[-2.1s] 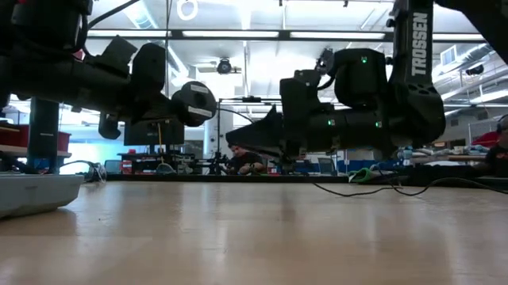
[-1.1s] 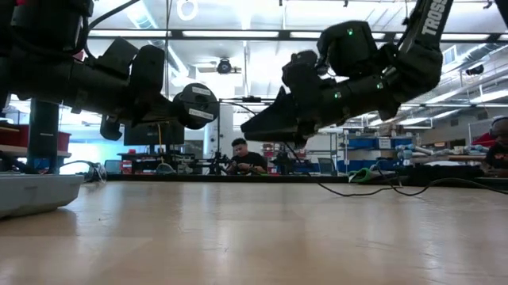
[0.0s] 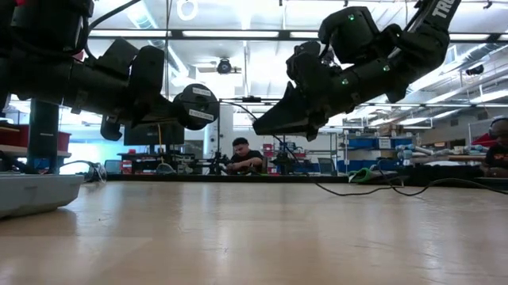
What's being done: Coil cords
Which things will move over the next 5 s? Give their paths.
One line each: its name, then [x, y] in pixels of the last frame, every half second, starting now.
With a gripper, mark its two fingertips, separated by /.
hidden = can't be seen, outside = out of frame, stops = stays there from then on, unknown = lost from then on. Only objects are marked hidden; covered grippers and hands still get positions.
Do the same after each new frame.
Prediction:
black spool with white labels: [196, 105] [196, 105] [200, 103] [200, 113] [214, 115] [210, 108] [197, 104] [200, 101] [201, 96] [203, 94] [209, 103]
thin black cord: [349, 176] [348, 177] [343, 186] [337, 162] [327, 157] [325, 164] [327, 173] [327, 179] [326, 179] [325, 178] [321, 168]
robot's left gripper: [185, 115]/[185, 115] [185, 114]/[185, 114] [189, 113]/[189, 113] [189, 121]/[189, 121] [202, 124]/[202, 124] [201, 117]/[201, 117] [188, 115]/[188, 115] [191, 110]/[191, 110] [192, 108]/[192, 108] [196, 98]/[196, 98] [192, 120]/[192, 120]
robot's right gripper: [254, 127]/[256, 131] [248, 137]/[248, 137] [243, 189]/[243, 189] [252, 116]/[252, 116] [222, 78]/[222, 78] [197, 122]/[199, 123] [225, 130]/[228, 134] [234, 143]/[237, 148] [230, 146]/[230, 147] [225, 168]/[225, 168] [250, 139]/[250, 139]

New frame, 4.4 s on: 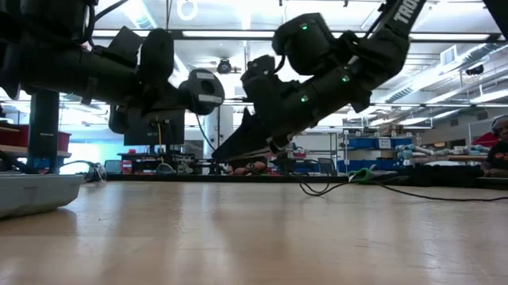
black spool with white labels: [202, 92] [208, 101] [214, 111] [220, 115] [212, 112] [212, 108] [214, 103] [215, 103] [215, 108] [218, 109] [224, 103]
thin black cord: [325, 180] [321, 170] [317, 160] [302, 158] [279, 184] [278, 184] [277, 183] [280, 176] [279, 170] [270, 178] [274, 182]
robot's left gripper: [194, 103]/[194, 103] [193, 115]/[193, 115] [200, 132]/[200, 132] [211, 125]/[211, 125] [202, 123]/[202, 123] [205, 118]/[205, 118] [207, 114]/[207, 114] [208, 115]/[208, 115] [209, 119]/[209, 119] [215, 134]/[215, 134] [221, 121]/[221, 121]
robot's right gripper: [216, 157]/[216, 157] [244, 143]/[244, 143] [232, 100]/[232, 100] [220, 86]/[222, 88] [250, 121]/[251, 125] [239, 138]/[243, 142] [211, 139]/[219, 145] [212, 137]/[212, 138] [184, 111]/[184, 111] [174, 125]/[174, 125] [198, 158]/[198, 158]

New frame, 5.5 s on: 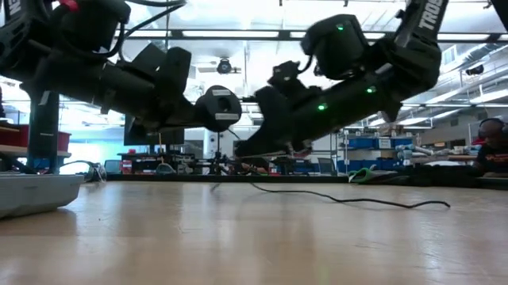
black spool with white labels: [218, 108] [213, 111] [208, 112] [205, 112] [211, 82] [211, 79] [210, 74] [208, 83] [208, 104] [211, 107] [213, 94]
thin black cord: [286, 183] [305, 169] [300, 170] [291, 184] [274, 181] [270, 181] [298, 179] [313, 162] [300, 137] [275, 135] [263, 144]
robot's left gripper: [209, 121]/[209, 121] [205, 129]/[205, 129] [201, 134]/[201, 134] [199, 131]/[199, 131] [208, 104]/[208, 104] [209, 99]/[209, 99] [208, 97]/[208, 97] [206, 102]/[206, 102] [201, 130]/[201, 130] [206, 132]/[206, 132] [212, 113]/[212, 113]
robot's right gripper: [238, 153]/[238, 153] [246, 110]/[246, 110] [246, 114]/[248, 117] [267, 146]/[269, 148] [239, 143]/[244, 147] [206, 152]/[210, 157] [241, 195]/[241, 195] [279, 159]/[279, 159] [255, 82]/[255, 82] [207, 67]/[207, 67] [203, 124]/[203, 124]

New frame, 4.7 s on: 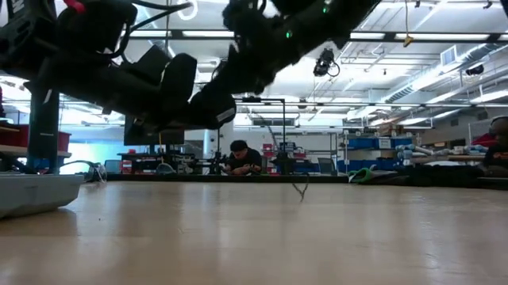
black spool with white labels: [213, 108] [210, 85] [198, 67] [198, 64] [196, 67] [196, 67] [199, 61] [203, 58] stops
thin black cord: [264, 134] [264, 149] [267, 154] [256, 152] [259, 176] [258, 177] [240, 182] [239, 181] [239, 181] [239, 181] [244, 179]
robot's left gripper: [209, 124]/[209, 124] [210, 103]/[210, 103] [200, 85]/[200, 85] [201, 82]/[201, 82] [197, 88]/[197, 88] [198, 88]/[198, 88] [203, 81]/[203, 81] [205, 77]/[205, 77] [205, 79]/[205, 79] [208, 76]/[208, 76] [209, 75]/[209, 75]
robot's right gripper: [203, 95]/[203, 95] [213, 141]/[213, 141] [231, 164]/[231, 164] [219, 150]/[220, 150] [267, 180]/[268, 181] [282, 145]/[283, 149] [213, 130]/[219, 136] [181, 138]/[187, 142] [187, 137]/[192, 142] [187, 139]/[192, 142] [192, 143]/[192, 143]

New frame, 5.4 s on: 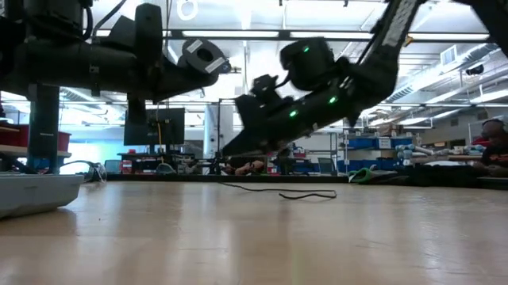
black spool with white labels: [203, 59] [225, 108] [229, 109] [229, 106] [220, 96] [205, 93] [207, 90] [208, 87] stops
thin black cord: [256, 176] [290, 164] [302, 142] [279, 153] [253, 173] [247, 181] stops
robot's left gripper: [203, 83]/[203, 83] [218, 129]/[218, 129] [219, 126]/[219, 126] [222, 121]/[222, 121] [220, 115]/[220, 115] [202, 114]/[202, 114] [207, 108]/[207, 108] stops
robot's right gripper: [223, 152]/[223, 152] [263, 119]/[263, 119] [249, 79]/[249, 79] [213, 100]/[214, 101] [225, 124]/[227, 125] [232, 119]/[234, 121] [213, 139]/[218, 145] stops

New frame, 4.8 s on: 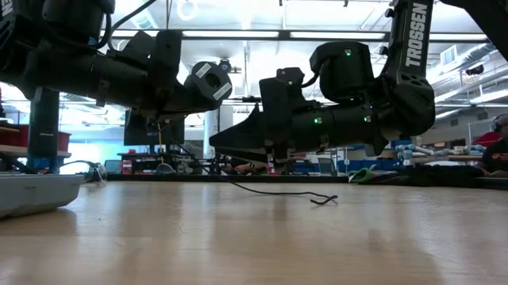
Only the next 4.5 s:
black spool with white labels: [208, 85] [209, 84] [208, 82] [208, 82] [208, 82] [208, 82] [208, 81] [208, 74] [208, 75] [208, 82]
thin black cord: [245, 182] [245, 182] [245, 182] [245, 182] [245, 182] [243, 184] [241, 186] [240, 185] [254, 177] [284, 144]
robot's right gripper: [212, 141]/[217, 148] [212, 141]/[217, 148] [213, 141]/[218, 148] [212, 140]/[217, 147] [212, 140]/[217, 147] [211, 155]/[217, 161] [190, 168]/[196, 171] [193, 179]/[198, 181] [232, 182]/[232, 182] [283, 116]/[283, 116]

